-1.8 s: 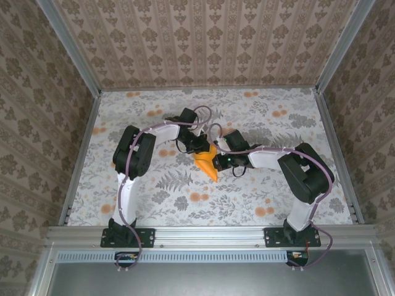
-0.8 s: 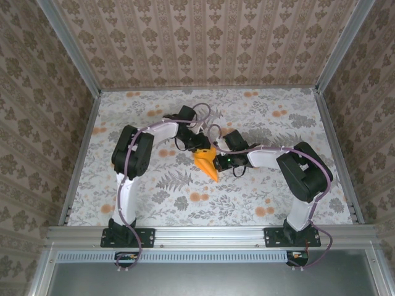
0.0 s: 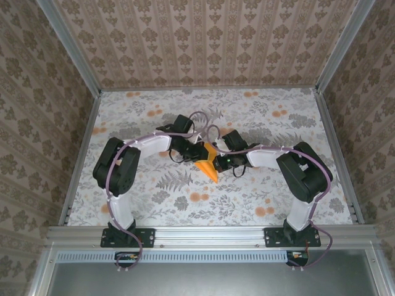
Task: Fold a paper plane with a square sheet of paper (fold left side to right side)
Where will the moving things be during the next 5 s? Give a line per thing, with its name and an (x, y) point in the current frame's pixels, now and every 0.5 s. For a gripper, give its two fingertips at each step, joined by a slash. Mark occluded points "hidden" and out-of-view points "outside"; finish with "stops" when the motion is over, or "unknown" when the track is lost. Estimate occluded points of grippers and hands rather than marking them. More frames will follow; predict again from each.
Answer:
robot's left gripper: (207, 160)/(208, 160) (206, 167)/(206, 166) (204, 168)/(204, 168) (204, 168)/(204, 168) (204, 168)/(204, 168) (204, 168)/(204, 168) (204, 168)/(204, 168) (199, 162)/(200, 162) (207, 171)/(207, 171) stops
robot's right gripper: (214, 166)/(214, 166) (214, 166)/(214, 166) (214, 166)/(214, 166) (211, 160)/(213, 159) (205, 176)/(207, 176) (208, 178)/(210, 178) stops

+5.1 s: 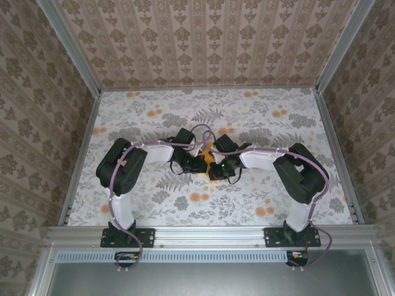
robot's left gripper: (206, 172)/(206, 172) (201, 168)/(201, 168) (188, 158)/(188, 158) (203, 164)/(203, 164) (204, 168)/(204, 168) (204, 168)/(204, 168) (203, 167)/(204, 167) (190, 151)/(196, 150) (188, 163)/(195, 160) (195, 161)/(201, 159) (199, 159)/(202, 158)
robot's right gripper: (211, 179)/(211, 179) (211, 179)/(211, 179) (211, 179)/(211, 179) (211, 179)/(211, 179) (211, 179)/(211, 179) (215, 183)/(215, 183) (221, 187)/(221, 187) (217, 170)/(225, 169) (212, 162)/(213, 162) (214, 161)/(214, 161) (214, 161)/(220, 159)

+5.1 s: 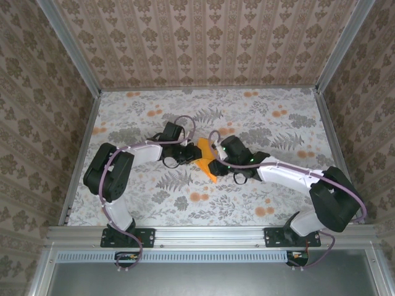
robot's left gripper: (200, 159)/(202, 158) (202, 156)/(205, 155) (202, 155)/(205, 153) (191, 151)/(198, 147) (195, 162)/(199, 159) (199, 162)/(203, 160) stops
robot's right gripper: (211, 167)/(217, 164) (207, 175)/(214, 171) (209, 173)/(214, 171) (210, 172)/(210, 172) (211, 174)/(211, 174) (211, 174)/(211, 174) (211, 174)/(211, 174) (208, 174)/(212, 173) (207, 157)/(213, 157) (208, 160)/(209, 160) (213, 160)/(213, 160)

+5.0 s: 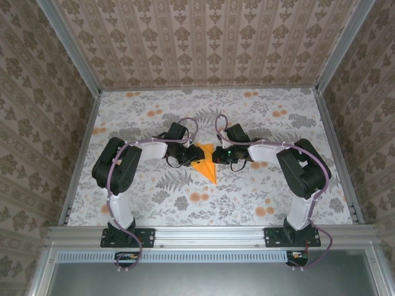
robot's left gripper: (199, 162)/(204, 159) (199, 162)/(204, 160) (201, 156)/(204, 154) (208, 157)/(209, 157) (205, 160)/(206, 160) stops
robot's right gripper: (213, 160)/(213, 160) (213, 161)/(213, 161) (213, 162)/(213, 162) (213, 162)/(213, 162) (213, 162)/(213, 162) (215, 158)/(220, 158) (208, 171)/(211, 171) (210, 176)/(212, 176) stops

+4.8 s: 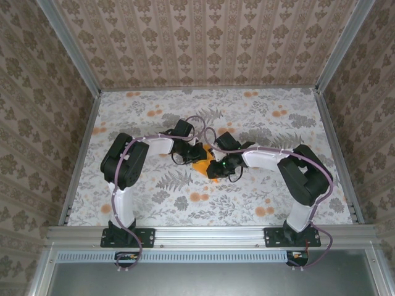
robot's left gripper: (205, 160)/(206, 160) (205, 160)/(206, 160) (205, 160)/(206, 160) (205, 160)/(205, 160) (205, 161)/(205, 161) (205, 161)/(205, 161) (205, 161)/(206, 160) (206, 160)/(206, 160) (210, 168)/(210, 168) (207, 167)/(207, 167) (202, 160)/(202, 160)
robot's right gripper: (208, 177)/(211, 177) (211, 178)/(213, 178) (211, 179)/(213, 179) (211, 180)/(214, 180) (218, 186)/(219, 186) (213, 176)/(214, 176) stops

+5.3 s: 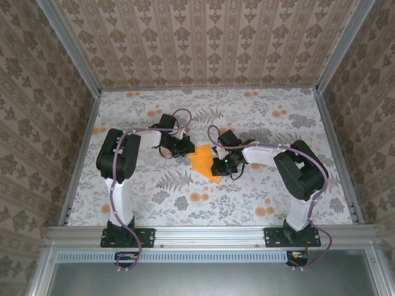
orange folded paper: (203, 162) (202, 158) (203, 160) (204, 160) (204, 160) (205, 160) (204, 124) (207, 118) (213, 121) (219, 129) (228, 150)
robot's left gripper: (194, 153)/(194, 153) (187, 144)/(187, 144) (174, 143)/(178, 141) (183, 152)/(189, 149) (194, 152)/(199, 149) (203, 146)/(204, 146) (203, 109)/(203, 108) (204, 102)/(204, 102) (205, 107)/(205, 107) (173, 118)/(183, 115) (152, 126)/(166, 123)
robot's right gripper: (214, 175)/(214, 175) (214, 173)/(214, 173) (214, 174)/(215, 174) (219, 152)/(228, 152) (228, 151)/(238, 152) (232, 147)/(246, 150) (222, 143)/(231, 146) (212, 133)/(215, 135) (215, 123)/(215, 123) (221, 126)/(221, 126) (221, 145)/(221, 144)

